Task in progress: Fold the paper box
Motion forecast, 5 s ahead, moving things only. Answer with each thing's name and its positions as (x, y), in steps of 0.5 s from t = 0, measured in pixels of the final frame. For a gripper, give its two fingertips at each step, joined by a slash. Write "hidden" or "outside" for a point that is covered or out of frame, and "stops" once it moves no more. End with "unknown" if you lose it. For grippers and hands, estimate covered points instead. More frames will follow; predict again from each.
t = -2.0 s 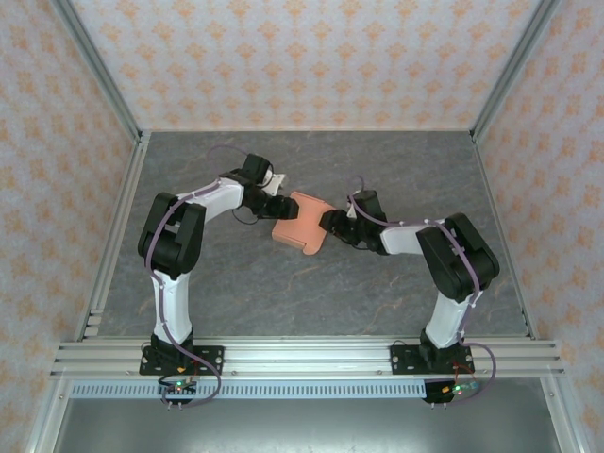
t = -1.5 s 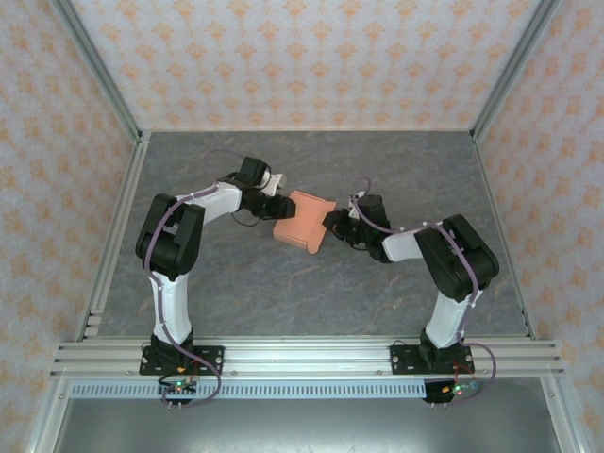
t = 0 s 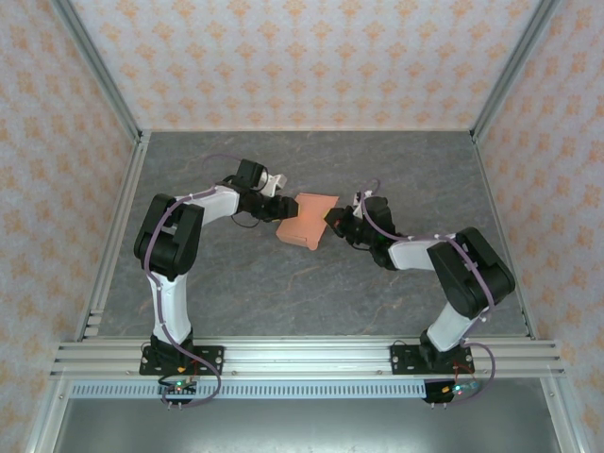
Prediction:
salmon paper box: (307, 220) (308, 218) (312, 218) (315, 219) (315, 218) (316, 218) stops
robot's left gripper: (288, 217)/(299, 215) (288, 216)/(300, 214) (292, 225)/(305, 224) (286, 224)/(301, 223) (272, 228)/(297, 234) (290, 229)/(316, 241) (297, 226)/(319, 237) (301, 229)/(319, 238) (304, 230)/(315, 236) (302, 230)/(312, 237) (299, 221)/(307, 229)
robot's right gripper: (323, 215)/(323, 215) (321, 210)/(321, 210) (315, 207)/(315, 207) (316, 207)/(316, 207) (316, 206)/(316, 206) (316, 206)/(316, 206) (316, 206)/(316, 206) (316, 206)/(316, 206) (316, 205)/(317, 206) (337, 191)/(347, 197) (354, 201)/(366, 198)

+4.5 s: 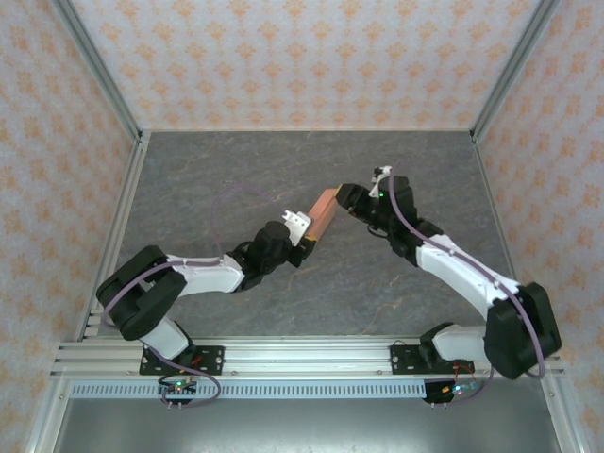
salmon paper box: (321, 216) (320, 216) (318, 219) (318, 230) (320, 233) (320, 234) (320, 232) (321, 230) (321, 228) stops
robot's left gripper: (302, 230)/(312, 237) (299, 221)/(307, 229) (296, 219)/(300, 229) (297, 226)/(298, 236) (300, 227)/(300, 238) (301, 228)/(301, 238) (300, 227)/(300, 238) (300, 225)/(301, 236) (302, 222)/(302, 233) stops
robot's right gripper: (338, 191)/(348, 197) (354, 201)/(366, 198) (354, 211)/(364, 203) (354, 225)/(362, 216) (353, 230)/(360, 221) (354, 231)/(359, 225) (352, 223)/(353, 222) (352, 215)/(352, 215) (352, 208)/(352, 208) stops

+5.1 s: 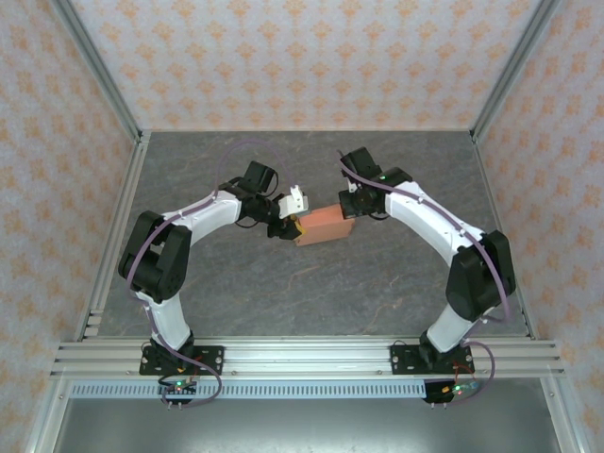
robot's left gripper: (303, 222)/(304, 232) (305, 221)/(306, 232) (307, 221)/(308, 231) (307, 222)/(308, 232) (307, 222)/(308, 232) (307, 221)/(309, 231) (305, 219)/(307, 233) (303, 217)/(306, 235) (293, 212)/(298, 231) (288, 215)/(299, 229) (294, 215)/(303, 222)

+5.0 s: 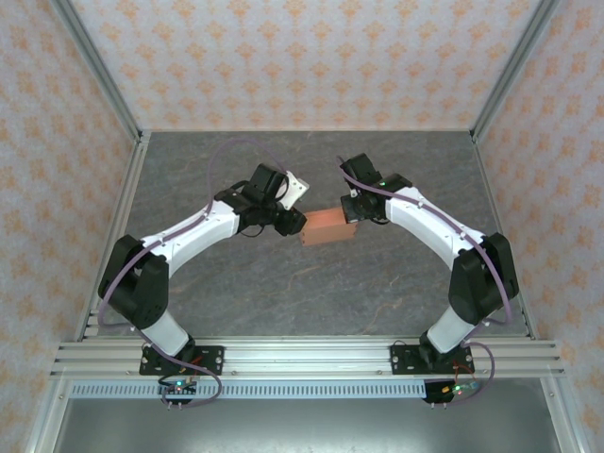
robot's left gripper: (293, 215)/(302, 222) (296, 214)/(301, 217) (298, 215)/(300, 216) (300, 214)/(300, 214) (302, 211)/(302, 211) (302, 207)/(303, 207) (300, 210)/(300, 210) (301, 208)/(301, 208) (299, 215)/(299, 215) stops

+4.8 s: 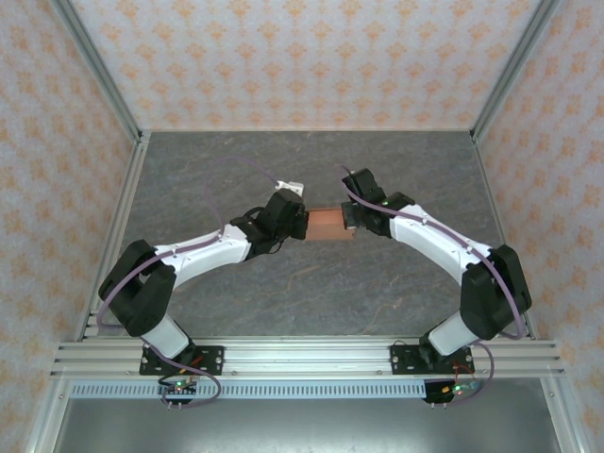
robot's left gripper: (300, 215)/(300, 215) (301, 216)/(301, 216) (302, 216)/(302, 216) (303, 216)/(303, 216) (303, 217)/(303, 217) (303, 217)/(303, 217) (303, 218)/(303, 218) (298, 218)/(304, 220) (291, 222)/(304, 225) (286, 226)/(302, 230) (286, 230)/(304, 236)
robot's right gripper: (357, 211)/(357, 211) (357, 211)/(357, 211) (357, 215)/(357, 215) (356, 216)/(359, 216) (353, 224)/(364, 222) (358, 201)/(371, 203) (350, 211)/(362, 214) (350, 212)/(359, 214) stops

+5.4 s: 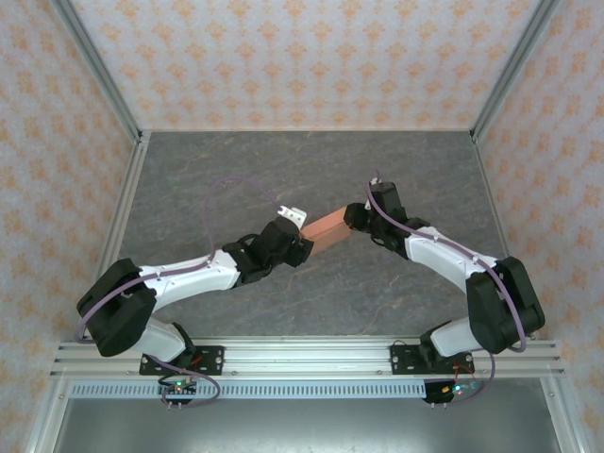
robot's left gripper: (287, 231)/(307, 241) (288, 233)/(310, 244) (289, 235)/(311, 247) (279, 222)/(301, 223) (289, 227)/(303, 225) (297, 225)/(304, 223) (296, 224)/(303, 222) (296, 224)/(303, 222) (296, 224)/(301, 223) (296, 229)/(302, 228) (292, 247)/(299, 246)
robot's right gripper: (349, 213)/(355, 214) (349, 213)/(355, 214) (348, 214)/(355, 215) (349, 214)/(355, 215) (349, 214)/(355, 216) (350, 214)/(356, 216) (353, 206)/(365, 209) (349, 214)/(357, 217) (348, 213)/(353, 214) (350, 226)/(355, 227) (348, 247)/(353, 248)

